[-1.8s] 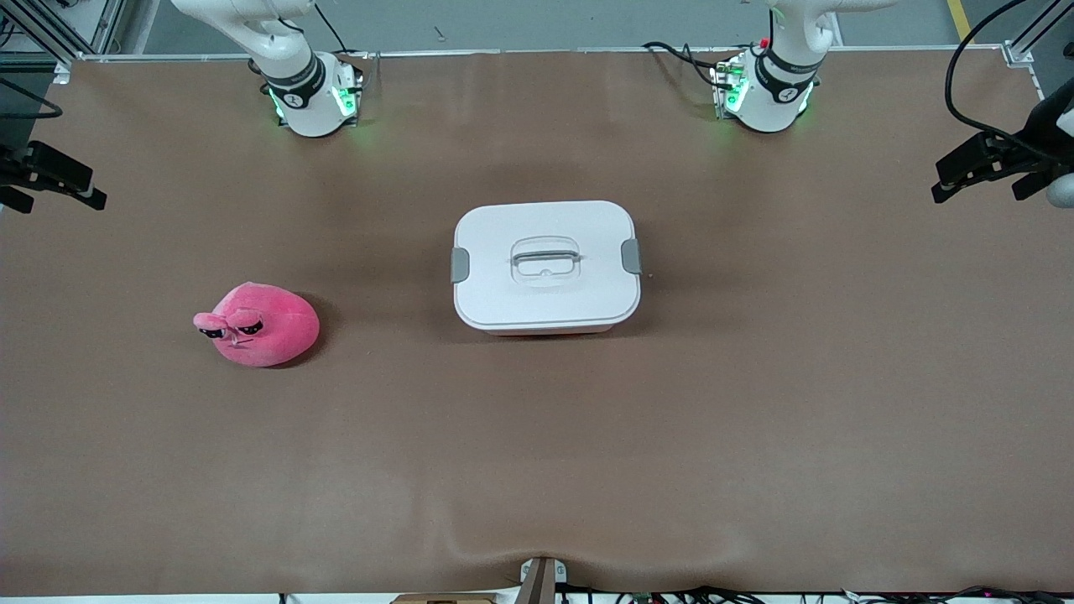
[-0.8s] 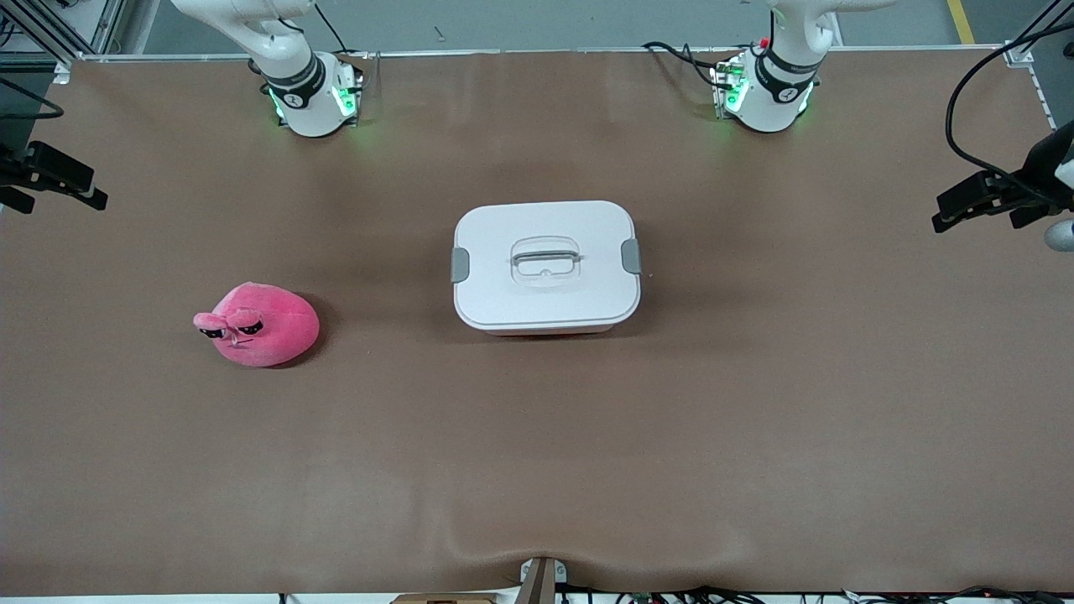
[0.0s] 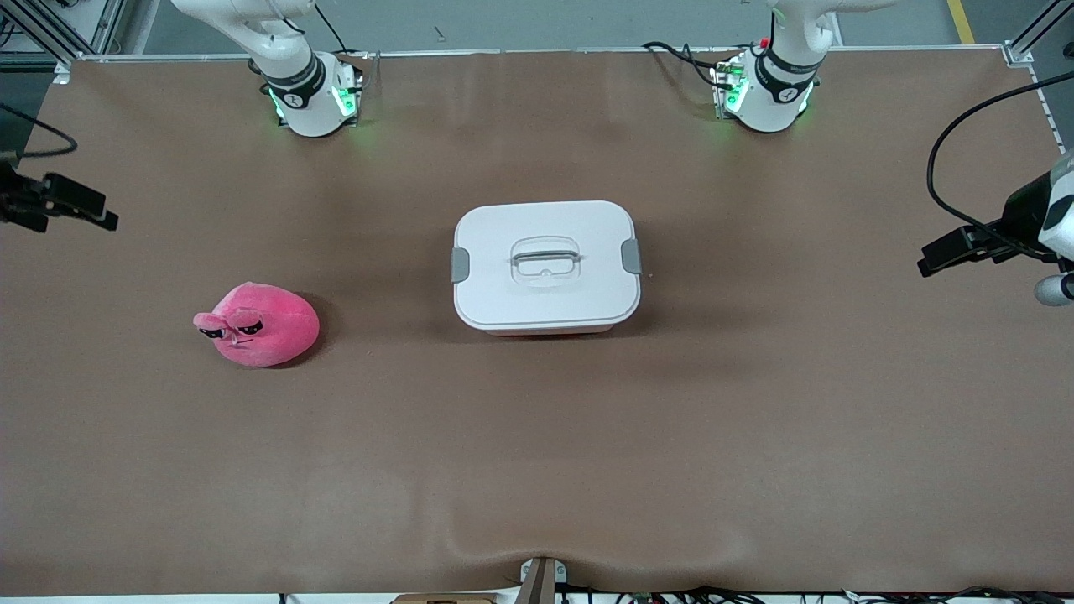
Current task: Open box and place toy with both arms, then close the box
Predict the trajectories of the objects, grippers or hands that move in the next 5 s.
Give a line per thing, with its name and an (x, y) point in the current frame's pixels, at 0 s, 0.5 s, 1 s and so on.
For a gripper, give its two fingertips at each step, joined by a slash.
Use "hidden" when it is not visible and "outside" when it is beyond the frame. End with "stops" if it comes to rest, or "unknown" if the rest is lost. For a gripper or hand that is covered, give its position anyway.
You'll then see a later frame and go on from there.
robot's left gripper: (925, 270)/(991, 258) (901, 282)/(960, 259) (842, 286)/(894, 253) (789, 290)/(834, 251) (726, 300)/(764, 256) (665, 298)/(694, 250) (610, 289)/(633, 241) (574, 294)/(587, 246) (555, 288)/(560, 240) (544, 278)/(547, 232) (549, 281)/(550, 246)
robot's right gripper: (47, 225)/(113, 223) (44, 249)/(110, 251) (40, 248)/(106, 251) (41, 250)/(107, 252) (87, 292)/(147, 292) (156, 306)/(209, 304) (184, 317)/(236, 313) (207, 321)/(259, 314) (213, 325)/(265, 317) (218, 324)/(269, 316) (225, 326)/(275, 318)

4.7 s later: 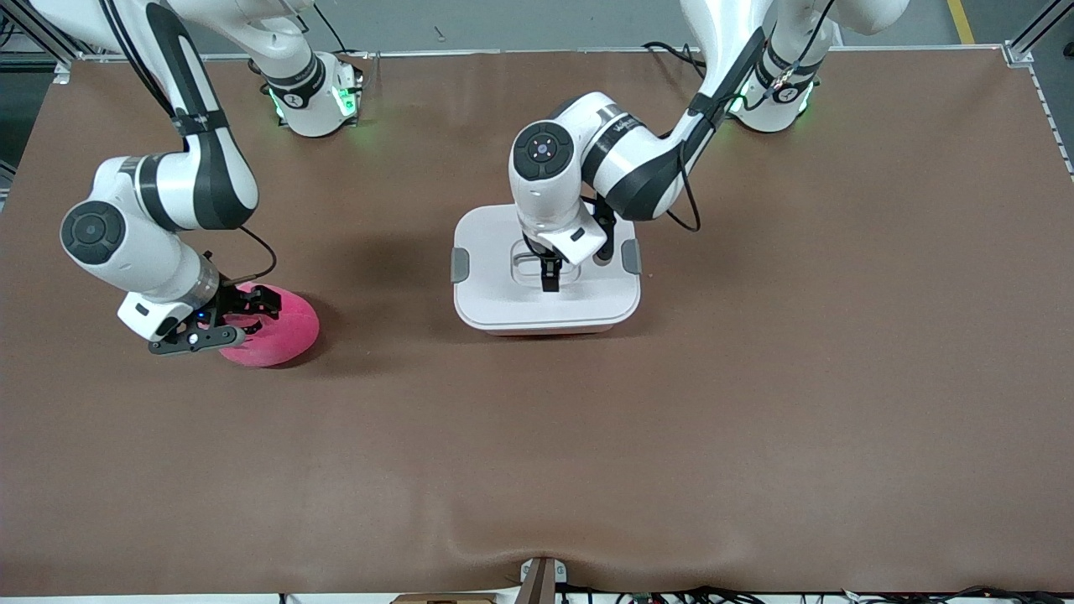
white box lid with grey handle: (545, 263) (546, 264) (546, 267) (542, 262) (542, 259) (563, 278) (618, 314) (667, 337) (722, 359) (766, 373) (789, 380)
pink plush toy: (262, 325) (262, 325) (264, 325) (268, 325) (268, 327) (267, 334) (261, 338) (268, 343) (317, 333) (404, 300) (445, 269)
robot's left gripper: (551, 283)/(553, 237) (548, 273)/(548, 254) (546, 264)/(547, 261) (543, 258)/(543, 254) (542, 252)/(542, 249) (564, 272)/(564, 268) (620, 308)/(620, 304) (671, 331)/(671, 327) (724, 354)/(724, 350) (772, 370)/(772, 365) (801, 376)/(801, 372)
robot's right gripper: (222, 323)/(273, 315) (227, 329)/(277, 320) (239, 325)/(270, 319) (251, 324)/(260, 322) (247, 327)/(255, 326) (238, 327)/(246, 325) (229, 330)/(238, 328) (241, 333)/(250, 330) (293, 317)/(302, 313) (397, 271)/(404, 265) (440, 244)/(444, 238)

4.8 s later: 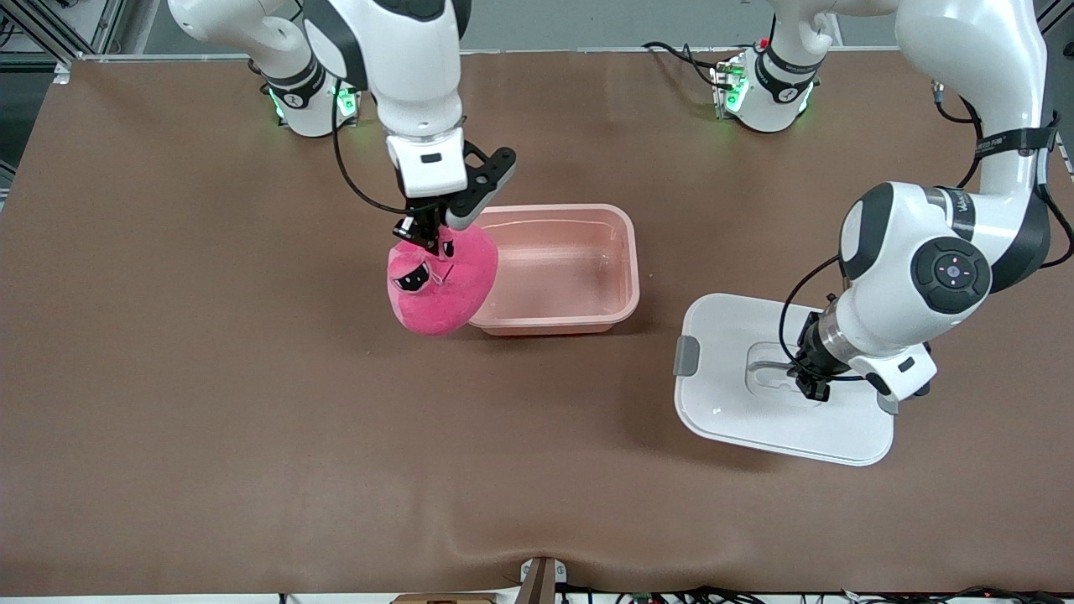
white box lid with grey handle: (785, 379) (795, 381) (797, 381) (797, 381) (797, 381) (797, 381) (770, 377) (720, 359) (673, 338) (635, 320) (607, 301)
pink plush toy: (441, 279) (450, 253) (448, 251) (455, 251) (519, 271) (538, 274) (539, 273) (539, 273) (539, 273) (539, 273) hidden
robot's left gripper: (794, 375)/(794, 371) (804, 376)/(804, 372) (807, 377)/(807, 373) (806, 377)/(806, 373) (806, 376)/(806, 372) (806, 377)/(806, 373) (783, 373)/(783, 369) (729, 355)/(729, 351) (678, 333)/(678, 329) (640, 314)/(640, 310) (607, 293)/(607, 289)
robot's right gripper: (434, 251)/(439, 245) (454, 219)/(455, 212) (460, 214)/(460, 207) (478, 227)/(477, 214) (489, 196)/(487, 157) (417, 206)/(430, 162) (320, 257)/(357, 213) (253, 281)/(309, 248) (157, 275)/(220, 253) (96, 231)/(164, 225) (75, 208)/(145, 211)

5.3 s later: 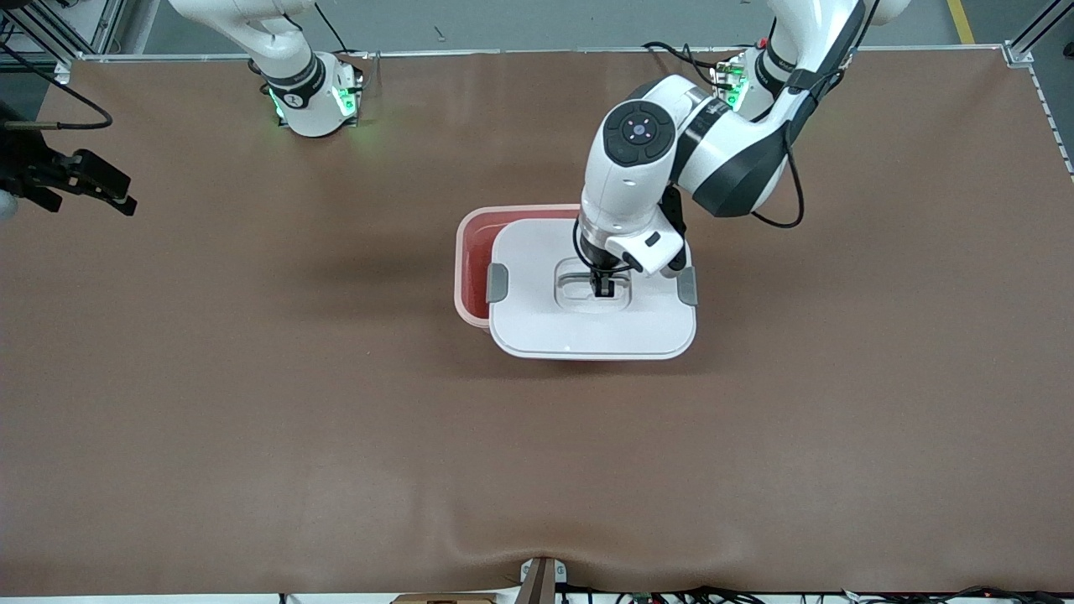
white box lid with grey handle: (592, 289) (572, 273) (562, 268) (554, 262) (552, 262) stops
robot's left gripper: (595, 283)/(595, 279) (574, 268)/(574, 265) (563, 260)/(562, 257) (554, 253)/(554, 250) (551, 255)/(551, 252) stops
robot's right gripper: (62, 206)/(131, 209) (85, 201)/(156, 202) (84, 202)/(153, 200) (73, 198)/(143, 196) (68, 201)/(138, 199) (79, 202)/(145, 199) (53, 211)/(119, 211) (64, 205)/(130, 204) stops

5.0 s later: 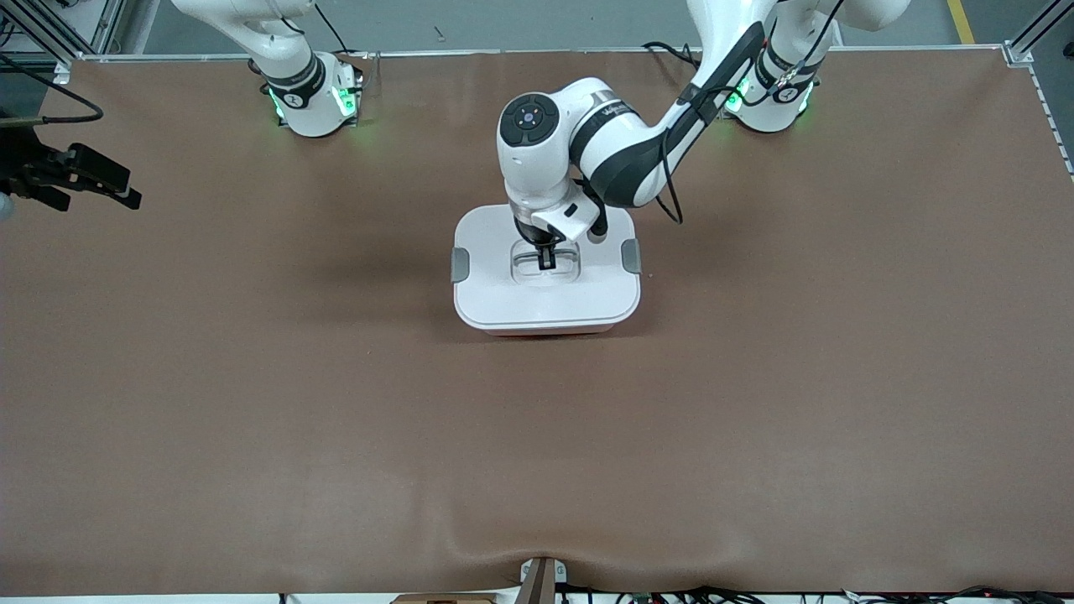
robot's left gripper: (546, 259)/(546, 256) (546, 260)/(546, 257) (545, 268)/(544, 254) (551, 287)/(546, 242) (601, 326)/(598, 277) (665, 362)/(669, 309) (722, 382)/(737, 330) (755, 389)/(781, 341) (813, 396)/(849, 355) (855, 363)/(901, 328) (887, 313)/(938, 282)

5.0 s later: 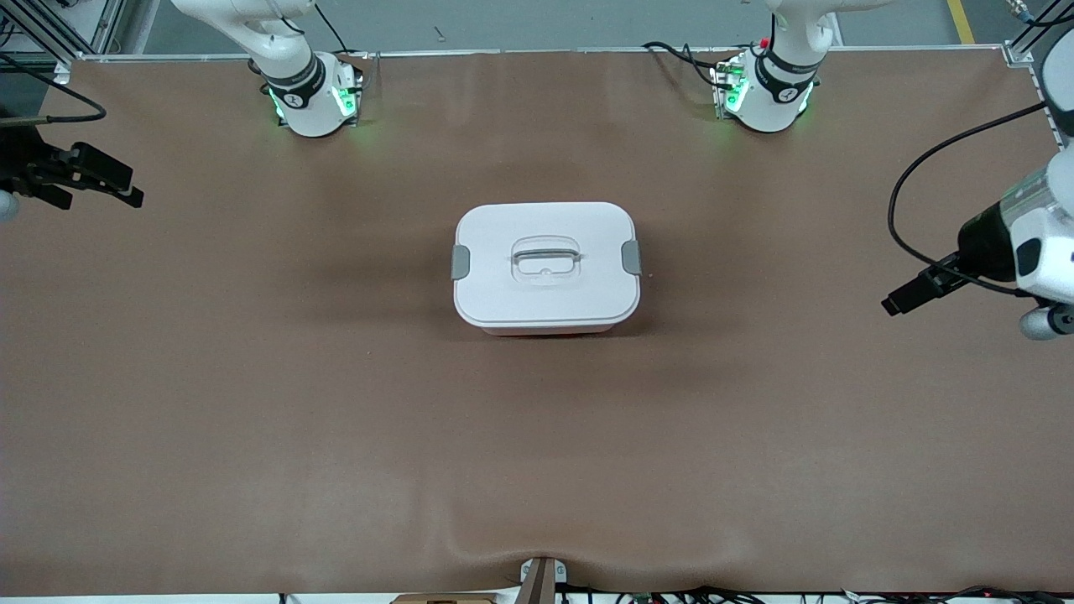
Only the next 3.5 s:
robot's left gripper: (888, 311)/(939, 281) (911, 255)/(971, 234) (944, 198)/(1013, 185) (957, 188)/(1031, 186) (941, 191)/(1018, 189) (934, 203)/(1010, 202) stops

